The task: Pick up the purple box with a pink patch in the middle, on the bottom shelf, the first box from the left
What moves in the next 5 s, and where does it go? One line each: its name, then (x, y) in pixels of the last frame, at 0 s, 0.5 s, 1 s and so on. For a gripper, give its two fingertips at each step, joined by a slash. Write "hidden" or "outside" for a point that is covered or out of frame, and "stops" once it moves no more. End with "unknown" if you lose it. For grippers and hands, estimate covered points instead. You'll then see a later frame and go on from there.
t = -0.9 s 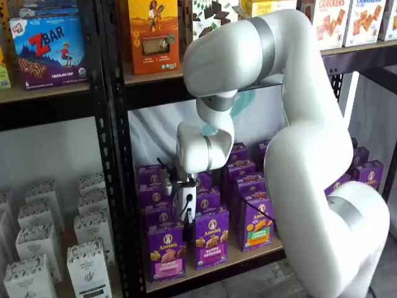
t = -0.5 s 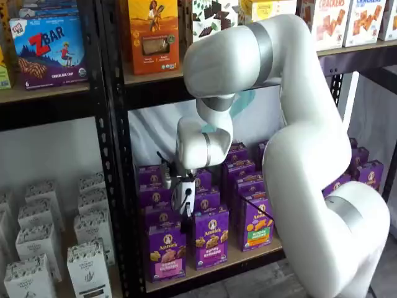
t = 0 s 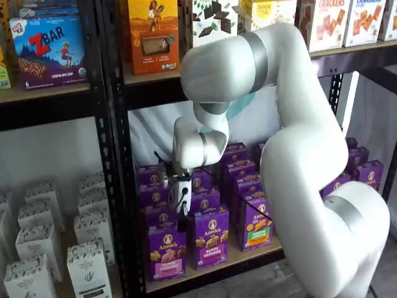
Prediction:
robot gripper: (182, 232)/(177, 223) (181, 236)/(176, 226) (181, 241)/(174, 230) (178, 245)/(172, 234) (176, 249)/(170, 239) (173, 253)/(168, 243) (173, 252)/(169, 245) (174, 251)/(170, 245) stops

